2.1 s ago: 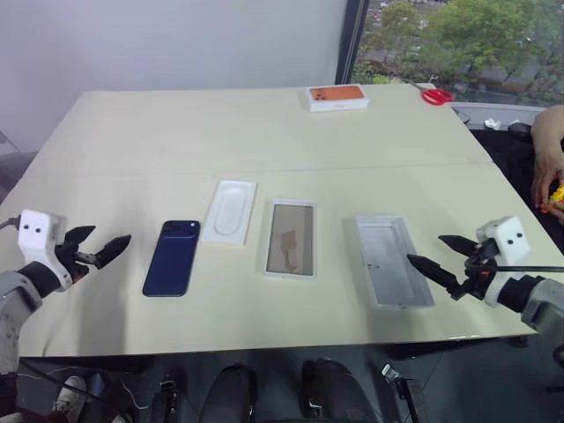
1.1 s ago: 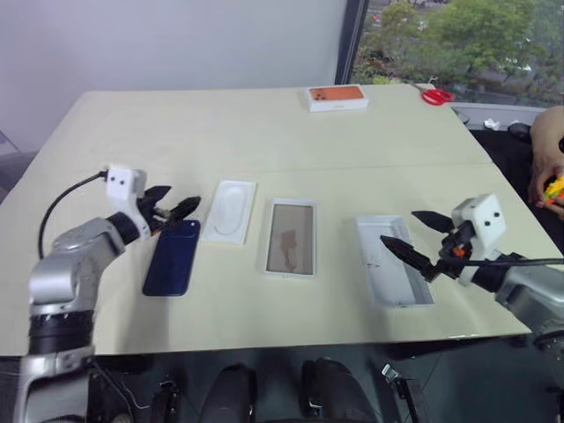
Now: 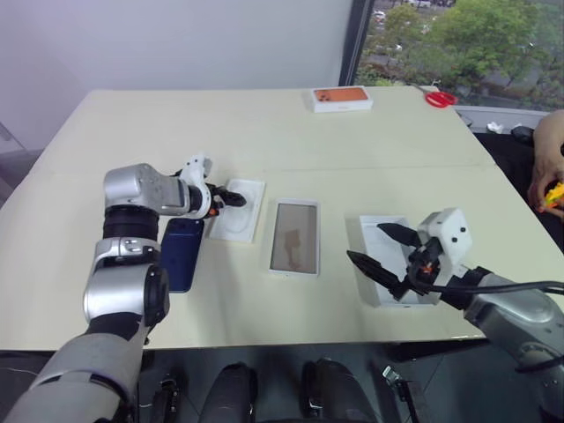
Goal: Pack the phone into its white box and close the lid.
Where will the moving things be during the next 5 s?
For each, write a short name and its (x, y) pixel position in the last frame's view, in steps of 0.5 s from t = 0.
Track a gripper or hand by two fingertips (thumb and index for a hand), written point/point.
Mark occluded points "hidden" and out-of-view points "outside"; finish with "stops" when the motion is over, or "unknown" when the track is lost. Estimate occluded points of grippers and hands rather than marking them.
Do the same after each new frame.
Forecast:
white moulded insert tray: (237, 211) (248, 207) (249, 198) (281, 219) (293, 232) (292, 233) (289, 232) stops
left gripper: (233, 198)/(246, 202) (234, 206)/(236, 204) (234, 197)/(237, 196) (266, 216)/(268, 214) (277, 228)/(280, 226) (277, 228)/(288, 224) (264, 217)/(280, 212) (235, 213)/(248, 221) (214, 231)/(229, 261) (213, 244)/(225, 276) (192, 241)/(206, 257)
right gripper: (376, 225)/(346, 251) (376, 222)/(346, 249) (372, 221)/(342, 250) (369, 223)/(341, 254) (365, 228)/(339, 260) (362, 230)/(337, 263) (350, 228)/(331, 254) (316, 224)/(310, 234) (288, 228)/(289, 230) (292, 234)/(293, 236) (292, 227)/(292, 228)
human hand: (559, 182)/(540, 210) (556, 175)/(537, 204) (558, 179)/(537, 203) (559, 179)/(537, 202) (559, 179)/(537, 200) (562, 178)/(547, 193) (562, 179)/(556, 187) (562, 177)/(556, 185) (562, 173)/(558, 182) (562, 179)/(558, 188) (562, 182)/(553, 190)

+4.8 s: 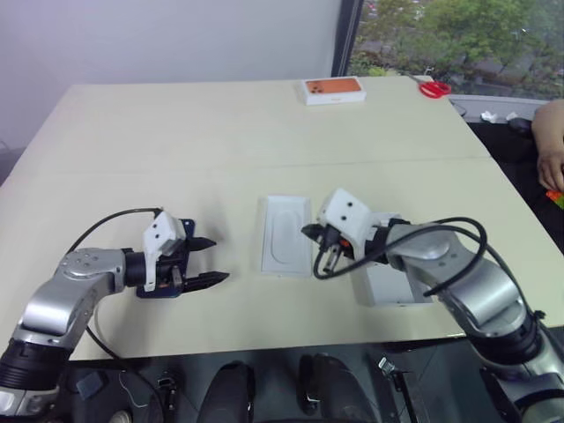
dark blue phone: (168, 258) (168, 258) (169, 259) (189, 259) (193, 256) (189, 258) (188, 258) (214, 244) (285, 210) (285, 219) (285, 229)
multicoloured pop-it toy: (561, 196) (558, 197) (556, 199) (558, 201) (559, 196) (555, 186) (552, 184) (554, 186) (561, 197) stops
left gripper: (217, 243)/(230, 275) (154, 238)/(170, 231) (156, 251)/(174, 246) (174, 253)/(193, 247) (190, 256)/(211, 249) (187, 256)/(201, 252) (185, 258)/(192, 256) (209, 246)/(213, 244) (278, 215)/(282, 212) (279, 222)/(283, 220) (280, 230)/(285, 227)
right gripper: (301, 229)/(301, 231) (277, 223)/(278, 225) (238, 243)/(239, 245) (217, 248)/(218, 251) (212, 249)/(213, 251) (211, 249)/(212, 252) (212, 248)/(213, 251) (247, 237)/(247, 240) (321, 231)/(321, 233) (335, 235)/(335, 237) (350, 239)/(350, 241)
human hand: (562, 182)/(554, 190) (561, 181)/(551, 189) (561, 181)/(552, 191) (561, 181)/(551, 191) (561, 177)/(551, 187) (559, 164)/(548, 180) (558, 160)/(548, 178) (561, 164)/(553, 181) (562, 183)/(557, 194) stops

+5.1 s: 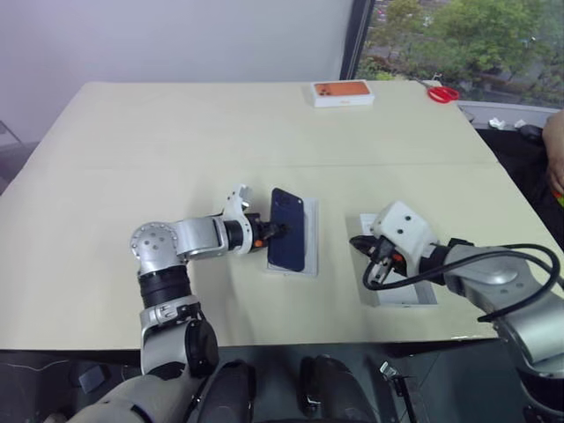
dark blue phone: (286, 230) (291, 232) (291, 233) (288, 234) (287, 235) (287, 235) (287, 235) (287, 235) (287, 235) (296, 236) (314, 238)
white box base with brown interior: (288, 238) (288, 238) (288, 238) (288, 238) (288, 238) (288, 238) (288, 238) (288, 238) (288, 238) (296, 238) (314, 240)
multicoloured pop-it toy: (562, 195) (562, 195) (559, 202) (557, 201) (557, 200) (557, 202) (555, 198) (549, 189) stops
left gripper: (283, 231)/(287, 228) (286, 233)/(292, 230) (284, 228)/(305, 221) (266, 217)/(284, 210) (247, 210)/(262, 204) (229, 206)/(248, 207) (208, 207)/(228, 214) (225, 224)/(227, 226) (252, 245)/(253, 247) (271, 256)/(271, 257) (292, 260)/(293, 262)
right gripper: (350, 240)/(350, 241) (348, 238)/(348, 240) (345, 241)/(345, 242) (343, 240)/(343, 241) (340, 238)/(340, 240) (340, 237)/(340, 239) (337, 235)/(337, 237) (332, 235)/(332, 238) (317, 246)/(318, 249) (319, 249)/(320, 251) (337, 249)/(337, 252)
human hand: (562, 183)/(561, 195) (562, 181)/(558, 192) (562, 185)/(556, 197) (562, 184)/(554, 195) (561, 181)/(552, 192) (561, 182)/(550, 194) (557, 179)/(544, 194) (548, 169)/(533, 190) (546, 164)/(532, 183) (552, 167)/(538, 188) (556, 165)/(538, 181)

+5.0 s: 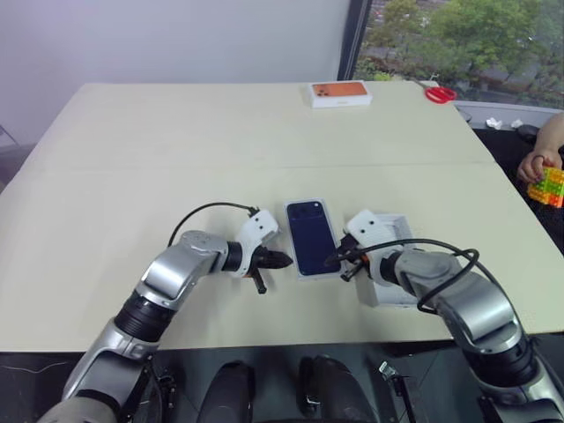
white box lid with blue phone picture: (394, 261) (394, 261) (394, 261) (394, 261) (393, 260) (389, 258) (389, 256) (345, 188) (251, 215) (267, 234) (271, 236)
multicoloured pop-it toy: (548, 186) (546, 187) (544, 188) (543, 189) (540, 188) (539, 190) (540, 190) (532, 182) (531, 187) (539, 185) (540, 186)
left gripper: (292, 260)/(293, 262) (296, 258)/(297, 260) (285, 251)/(286, 253) (272, 247)/(273, 249) (274, 254)/(275, 256) (279, 258)/(280, 261) (281, 258)/(282, 261) (246, 226)/(247, 227) (232, 220)/(233, 222) (231, 230)/(232, 232) (251, 232)/(252, 234)
right gripper: (337, 249)/(337, 252) (342, 249)/(343, 252) (349, 236)/(342, 246) (364, 219)/(343, 235) (369, 231)/(346, 239) (366, 250)/(348, 251) (358, 250)/(354, 251) (324, 185)/(322, 183) (238, 204)/(234, 202) (255, 219)/(251, 216) (287, 213)/(274, 198)
human hand: (556, 165)/(538, 181) (555, 166)/(537, 181) (553, 168)/(536, 182) (553, 169)/(535, 183) (549, 169)/(534, 182) (548, 172)/(538, 183) (554, 179)/(546, 196) (553, 174)/(529, 174) (552, 179)/(531, 190) (559, 174)/(541, 182) (559, 174)/(539, 184)

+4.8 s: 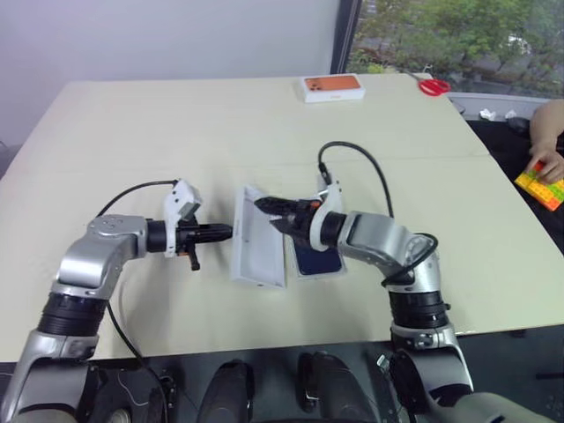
white box lid with blue phone picture: (259, 237) (290, 234) (301, 240) (300, 244) (301, 242) (308, 236) (315, 232) (317, 233) (318, 233) (318, 233) (323, 234)
left gripper: (234, 230)/(234, 233) (278, 234)/(279, 236) (273, 220)/(274, 223) (256, 239)/(256, 241) (269, 253)/(270, 255) (281, 239)/(282, 241) (286, 232)/(286, 234) (288, 234)/(289, 236) (289, 234)/(290, 235) (288, 232)/(289, 234) (281, 200)/(282, 202)
right gripper: (270, 221)/(254, 203) (314, 202)/(304, 191) (352, 193)/(334, 195) (352, 209)/(342, 214) (335, 227)/(335, 229) (332, 230)/(332, 233) (337, 229)/(337, 231) (338, 229)/(338, 232) (339, 230)/(339, 233) (338, 230)/(338, 233) (366, 225)/(366, 227)
human hand: (560, 174)/(542, 182) (559, 173)/(534, 187) (559, 172)/(531, 187) (558, 175)/(530, 189) (555, 180)/(528, 193) (553, 182)/(527, 194) (553, 182)/(526, 194) (552, 181)/(529, 194) (551, 180)/(528, 194) (549, 177)/(523, 193) (561, 180)/(532, 194)

